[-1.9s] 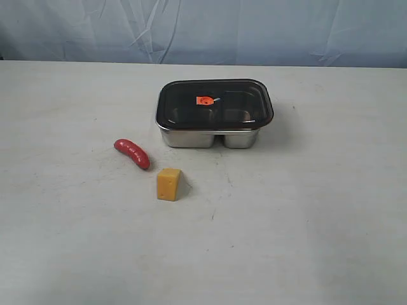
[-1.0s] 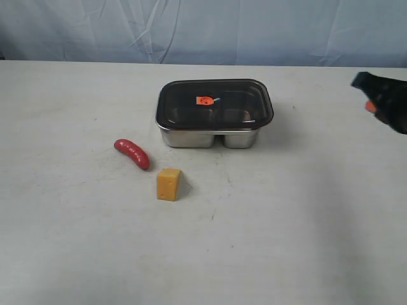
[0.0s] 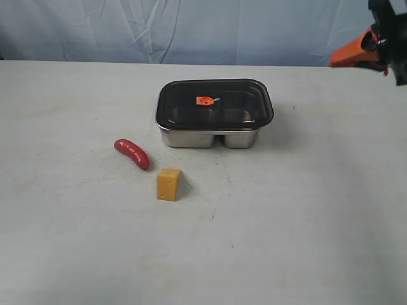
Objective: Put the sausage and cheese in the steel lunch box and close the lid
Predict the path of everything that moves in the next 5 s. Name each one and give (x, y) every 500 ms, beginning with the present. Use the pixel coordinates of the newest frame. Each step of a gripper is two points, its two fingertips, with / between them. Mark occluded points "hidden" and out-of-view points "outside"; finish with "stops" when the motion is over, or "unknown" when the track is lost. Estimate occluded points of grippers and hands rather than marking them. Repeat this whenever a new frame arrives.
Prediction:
dark lid with orange seal: (214, 104) (214, 104) (214, 104) (213, 104) (208, 100) (220, 82) (312, 68) (350, 144) (338, 171) (327, 184) (318, 194)
robot's right gripper: (325, 63)/(325, 63) (291, 108)/(302, 126) (270, 101)/(281, 119) (259, 101)/(269, 117) (258, 106)/(260, 110) (255, 78)/(256, 81) (379, 12)/(384, 10) (392, 164)/(394, 160) (368, 198)/(369, 194) (341, 205)/(357, 174) (192, 183)/(215, 163)

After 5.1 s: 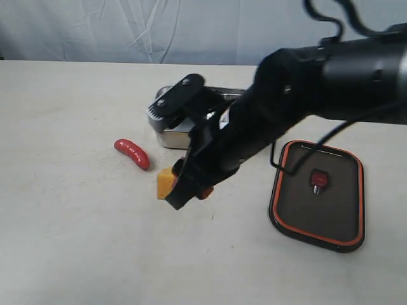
yellow cheese wedge: (169, 184) (169, 184) hidden hidden (179, 200) (179, 200) (179, 201) (178, 200) (176, 200) (174, 199) (172, 200)
robot's right gripper: (176, 192)/(198, 168) (150, 194)/(165, 167) (159, 201)/(172, 174) (163, 198)/(171, 180) (163, 167)/(163, 167) (163, 221)/(193, 173) (168, 234)/(197, 187) (172, 211)/(183, 191) (173, 193)/(173, 193) (162, 199)/(169, 191) (152, 210)/(172, 187)

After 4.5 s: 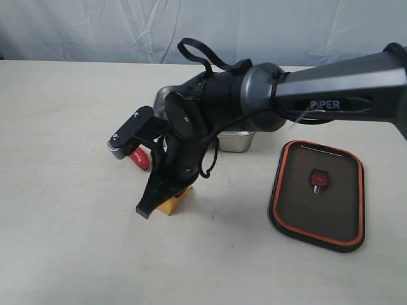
yellow cheese wedge: (174, 199) (172, 200) (170, 201) (168, 203) stops
robot's right gripper: (162, 199)/(169, 191) (152, 210)/(172, 187) (156, 209)/(173, 189) (161, 169)/(161, 169) (145, 179)/(174, 170) (144, 198)/(169, 198) (144, 200)/(168, 191) (179, 203)/(181, 164) (140, 173)/(140, 134) (101, 147)/(110, 127) (127, 155)/(140, 139)

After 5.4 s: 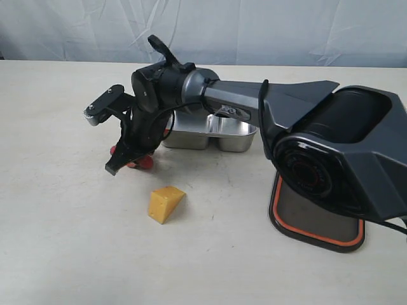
red sausage: (132, 156) (167, 93) (195, 111) (198, 114) (200, 117) stops
yellow cheese wedge: (166, 204) (166, 204) (166, 204) (166, 204) (166, 204) (166, 204) (166, 205) (166, 205) (166, 208) (172, 214) (207, 144)
robot's right gripper: (128, 166)/(139, 154) (155, 103)/(170, 93) (186, 116)/(199, 108) (182, 123)/(209, 110) (154, 194)/(163, 173) (171, 203)/(178, 181) (149, 219)/(153, 197) (149, 208)/(144, 171) (164, 226)/(155, 194) (167, 230)/(164, 205) (187, 143)/(197, 124)

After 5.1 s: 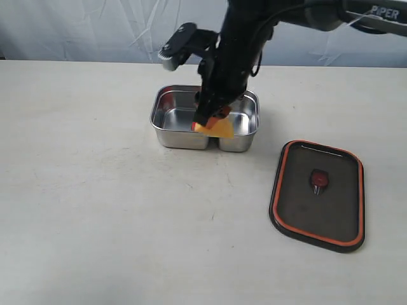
dark lid with orange seal: (318, 194) (318, 194) (318, 194) (318, 194) (318, 194) (318, 194) (318, 194) (318, 194) (318, 194) (322, 193) (333, 194)
yellow cheese wedge: (215, 126) (235, 94) (240, 110) (236, 119) stops
robot's right gripper: (202, 126)/(214, 108) (222, 97)/(236, 82) (230, 103)/(247, 91) (229, 102)/(249, 90) (259, 91)/(270, 86) (313, 172)/(318, 170) (328, 232)/(337, 226) (331, 254)/(353, 229) (338, 251)/(356, 223) (344, 261)/(353, 244) (345, 250)/(345, 250)

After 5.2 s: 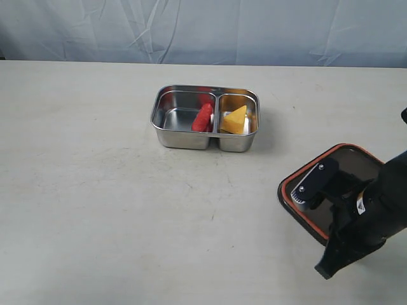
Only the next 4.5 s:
dark lid with orange seal: (338, 194) (339, 195) (341, 198) (342, 199) (343, 199) (348, 181) (356, 151) (364, 120) (340, 86) (313, 67)
robot's left gripper: outside outside outside outside outside outside outside (20, 199)/(20, 199) (16, 192)/(39, 229) outside
robot's right gripper: (335, 251)/(337, 248) (323, 249)/(329, 243) (311, 244)/(311, 244) (309, 236)/(309, 236) (297, 228)/(319, 215) (303, 242)/(315, 234) (301, 237)/(309, 233) (302, 139)/(312, 138) (298, 73)/(306, 76) (275, 38)/(281, 42)

